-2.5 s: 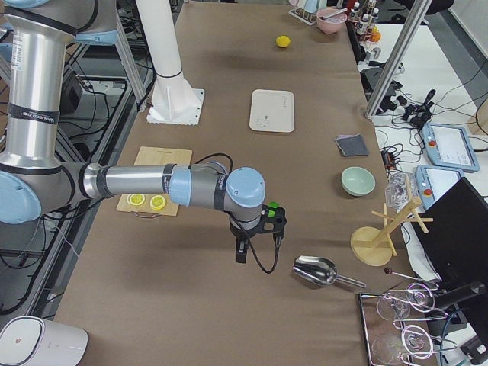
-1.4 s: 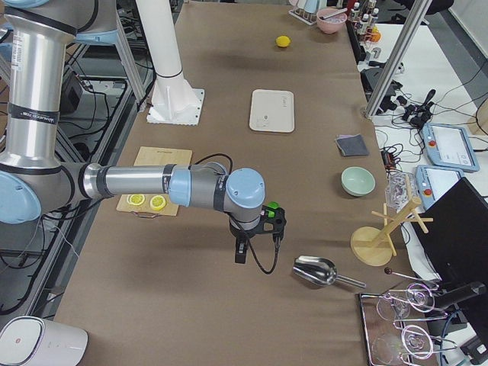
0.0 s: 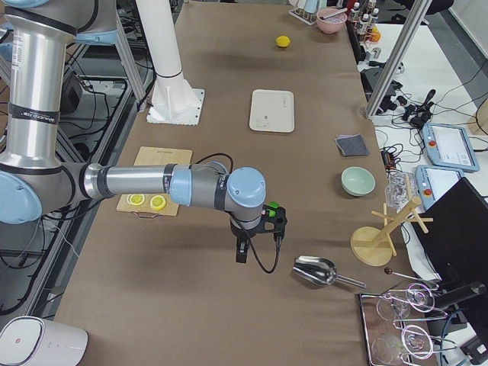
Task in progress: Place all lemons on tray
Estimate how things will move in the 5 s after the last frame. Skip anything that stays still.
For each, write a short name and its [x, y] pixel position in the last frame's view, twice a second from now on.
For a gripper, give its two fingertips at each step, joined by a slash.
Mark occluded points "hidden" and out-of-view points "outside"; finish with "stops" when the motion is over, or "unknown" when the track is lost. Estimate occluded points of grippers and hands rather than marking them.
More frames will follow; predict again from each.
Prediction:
green lemon: [271, 210] hidden hidden hidden [271, 210] [271, 210] [271, 210] [274, 205] [277, 199] [280, 193] [282, 175]
left gripper: [241, 262]/[242, 257] [245, 260]/[246, 254] [250, 257]/[250, 252] [266, 245]/[265, 240] [286, 230]/[284, 225] [290, 220]/[284, 215] [288, 213]/[279, 206] [288, 208]/[278, 201] [289, 204]/[277, 196] [289, 199]/[277, 191] [289, 181]/[278, 173]
right gripper: outside outside outside outside outside outside [286, 13]/[286, 9] [286, 14]/[286, 10] [286, 14]/[286, 10] [287, 15]/[287, 11] [286, 23]/[286, 18]

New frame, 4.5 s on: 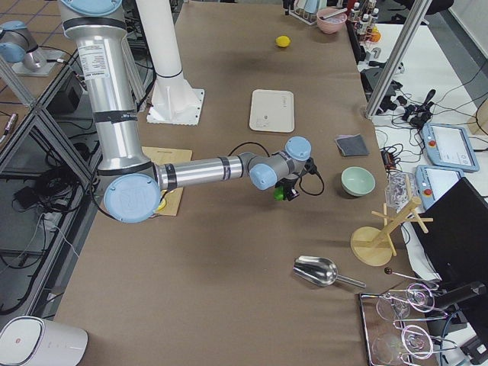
green lemon: [281, 193] [282, 174] [284, 155] [286, 136] [286, 131] [286, 128] hidden hidden [273, 113] stops
yellow lemon: [283, 41] [283, 41] [283, 41] [283, 41] [283, 41] [283, 41] [286, 42] [287, 49] [284, 65] [278, 78] hidden
left gripper: [289, 199]/[277, 191] [289, 179]/[279, 172] [289, 160]/[280, 152] [290, 140]/[282, 133] [289, 136]/[283, 128] [288, 133]/[282, 125] [283, 128]/[278, 120] [277, 123]/[275, 114] [272, 119]/[273, 110] stops
right gripper: [287, 15]/[287, 11] [286, 24]/[286, 19] [285, 32]/[285, 27] [284, 41]/[284, 35] [283, 44]/[284, 37] [283, 45]/[284, 39] [286, 45]/[286, 39] [287, 53]/[287, 46] [284, 68]/[284, 62] [278, 83]/[278, 76] [275, 89]/[275, 82]

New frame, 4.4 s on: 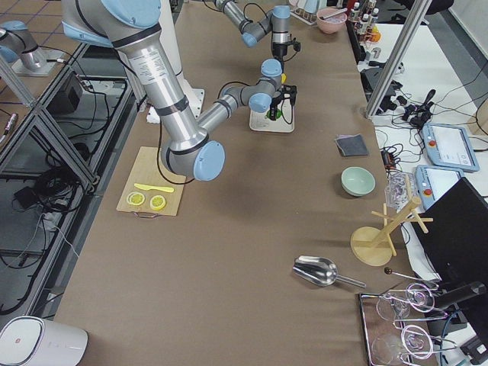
yellow lemon: [278, 78] hidden hidden hidden hidden hidden hidden hidden [274, 98] stops
left gripper: [273, 119]/[274, 111] [272, 121]/[273, 112] [271, 123]/[273, 114] [272, 122]/[273, 113] [276, 119]/[276, 109] [286, 116]/[285, 108] [290, 138]/[288, 131] [291, 174]/[289, 169] [291, 211]/[289, 207] [279, 237]/[277, 233] [262, 260]/[262, 255]
right gripper: [279, 82]/[278, 75] [276, 88]/[276, 81] [273, 94]/[273, 87] [272, 99]/[272, 91] [274, 96]/[274, 88] [279, 83]/[278, 76] [284, 68]/[283, 62] [289, 52]/[289, 47] [295, 36]/[294, 32] outside outside

